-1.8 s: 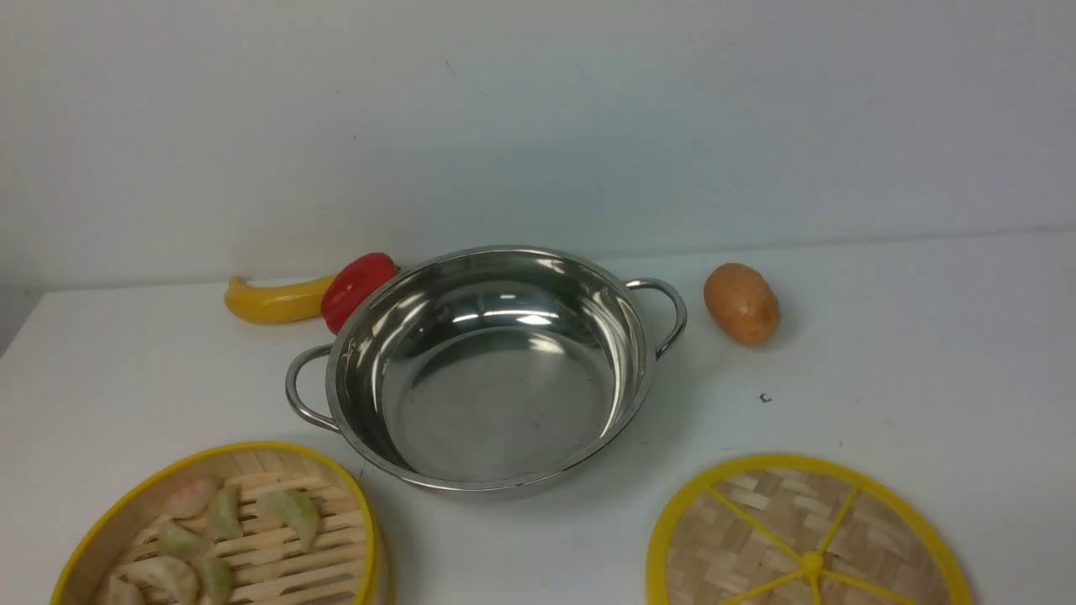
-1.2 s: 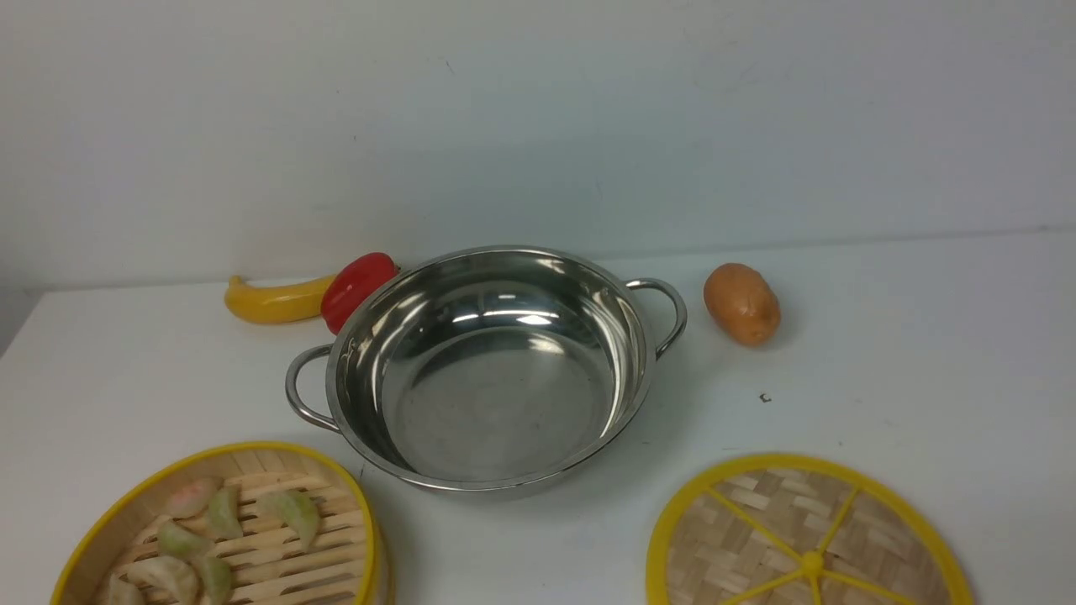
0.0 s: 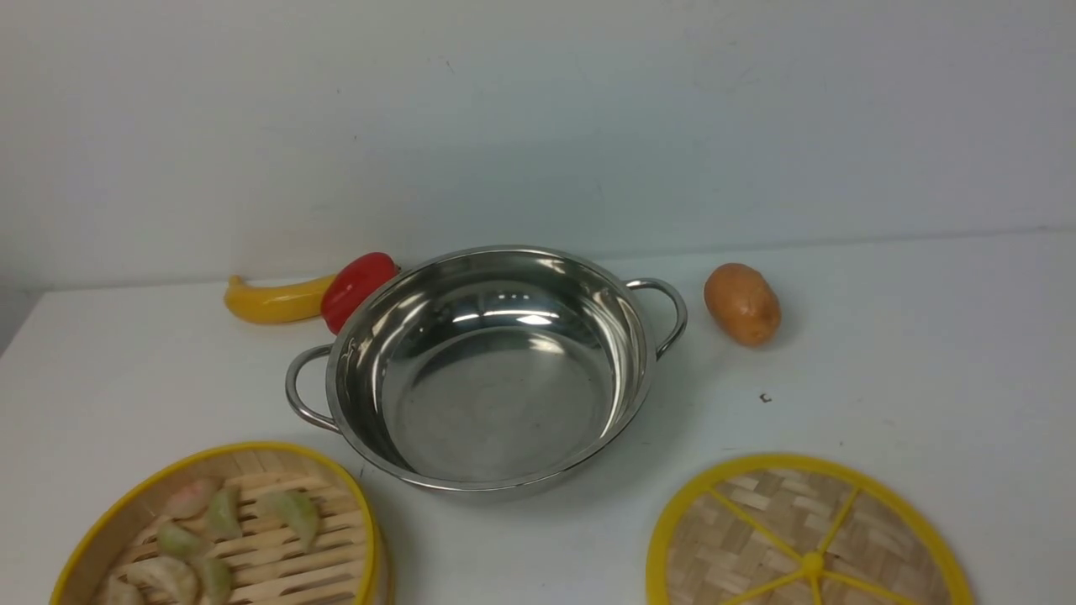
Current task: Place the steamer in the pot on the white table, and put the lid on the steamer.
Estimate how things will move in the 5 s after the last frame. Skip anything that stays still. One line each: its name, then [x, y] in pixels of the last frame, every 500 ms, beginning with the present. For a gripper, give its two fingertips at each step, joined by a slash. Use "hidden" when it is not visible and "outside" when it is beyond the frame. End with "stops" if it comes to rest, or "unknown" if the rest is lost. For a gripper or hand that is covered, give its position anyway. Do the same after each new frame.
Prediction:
bamboo steamer with dumplings: [217, 573] [217, 573] [217, 573] [220, 570] [202, 555] [133, 460] [276, 329] [389, 292] [460, 321] [485, 354] [490, 366]
yellow-rimmed woven bamboo lid: [812, 578] [812, 578] [812, 578] [812, 578] [812, 578] [812, 578] [812, 578] [823, 582] [886, 570] [913, 552] [919, 546]
robot's left gripper: outside outside outside/[14, 556] [36, 577]/[72, 565] [59, 593]/[66, 590] outside [123, 289]/[130, 288] [282, 253]/[289, 253] [355, 278]/[361, 277] [387, 321]/[392, 321] [393, 337]/[411, 337]
robot's right gripper: outside outside [972, 567]/[1008, 555] [968, 570]/[1003, 557] [925, 511]/[958, 499] [835, 525]/[864, 513] [799, 560]/[827, 543] [795, 566]/[812, 557] [858, 546]/[877, 536] [899, 517]/[919, 506] [902, 516]/[922, 505]

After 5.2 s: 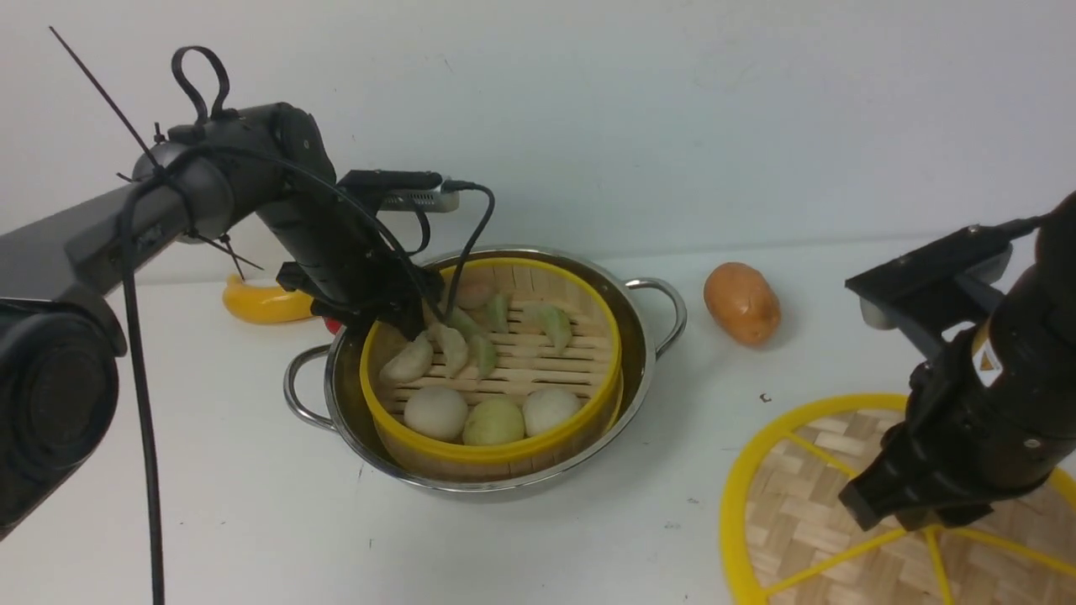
yellow-rimmed woven bamboo lid: [920, 544] [783, 331] [546, 277] [532, 308] [511, 326] [494, 339] [491, 351] stops
robot's left gripper: [385, 326]/[426, 326] [258, 93]/[314, 98] outside outside outside outside/[3, 429] [1, 432]/[6, 432] [2, 434]/[7, 434] [11, 445]/[16, 445] [10, 445]/[15, 445] outside
robot's right gripper: [903, 515]/[923, 503] [780, 281]/[800, 272] [540, 240]/[556, 231] [525, 268]/[539, 258] [497, 298]/[511, 287] [477, 305]/[490, 294] [467, 317]/[479, 306] [467, 310]/[479, 299] [465, 309]/[477, 297] [463, 299]/[512, 252] outside

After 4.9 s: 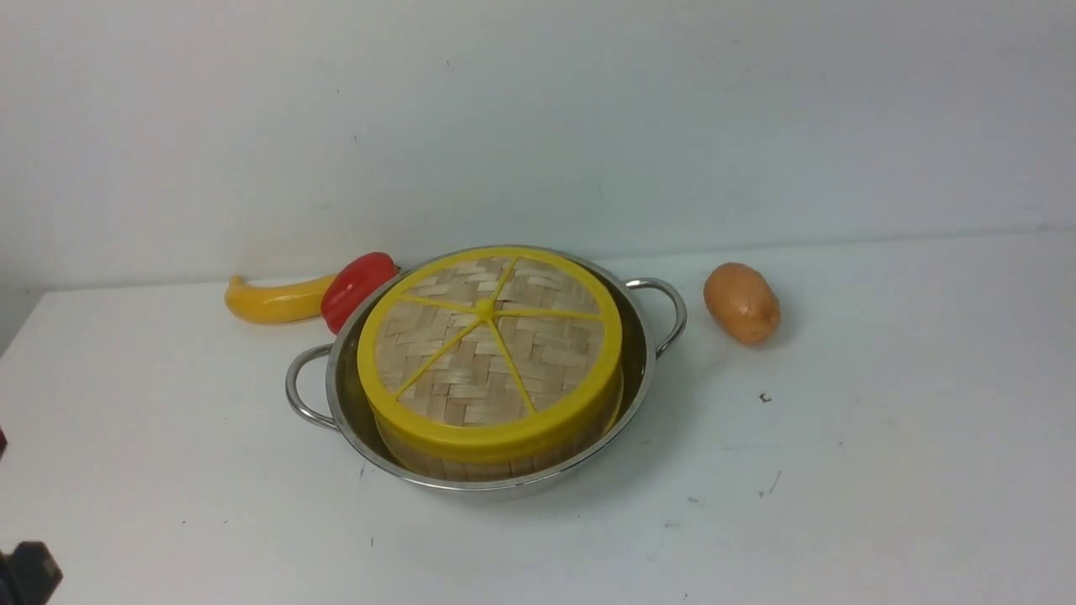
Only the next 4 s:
robot's left gripper: outside outside outside/[8, 473] outside/[12, 473] outside/[14, 473] outside/[5, 478] outside outside outside
robot's right gripper: outside [918, 226]/[918, 226] [970, 278]/[973, 276] outside outside outside outside stops

